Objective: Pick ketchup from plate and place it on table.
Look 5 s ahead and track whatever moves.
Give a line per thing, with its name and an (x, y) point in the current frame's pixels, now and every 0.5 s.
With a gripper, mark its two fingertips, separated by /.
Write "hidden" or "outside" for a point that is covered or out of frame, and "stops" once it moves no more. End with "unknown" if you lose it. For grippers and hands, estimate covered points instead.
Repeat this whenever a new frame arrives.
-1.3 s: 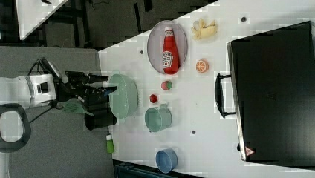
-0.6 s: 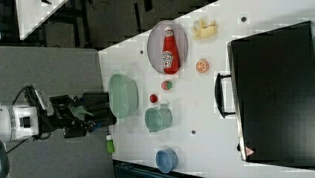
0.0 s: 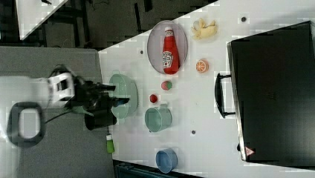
red ketchup bottle: (170, 52) (170, 52) (170, 52) (170, 52) (170, 52) (169, 52) (163, 52) (144, 52) (125, 52) (138, 72) (167, 93)
robot gripper: (115, 88)/(129, 100) (135, 82)/(145, 89) (154, 77)/(160, 78) (162, 69)/(167, 70) (170, 62)/(175, 62) (174, 61)/(179, 61) (172, 62)/(176, 61) (154, 64)/(159, 63) (135, 66)/(141, 65) (147, 88)/(153, 87) (173, 108)/(178, 109)

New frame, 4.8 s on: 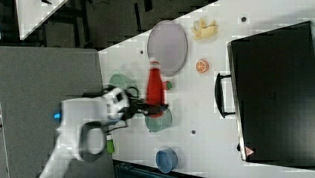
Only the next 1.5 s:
red ketchup bottle: (155, 90) (183, 97) (187, 98) (190, 98)
robot gripper: (163, 106)/(168, 106) (187, 112)/(192, 113) (182, 110)/(187, 111) (179, 109)/(184, 110)

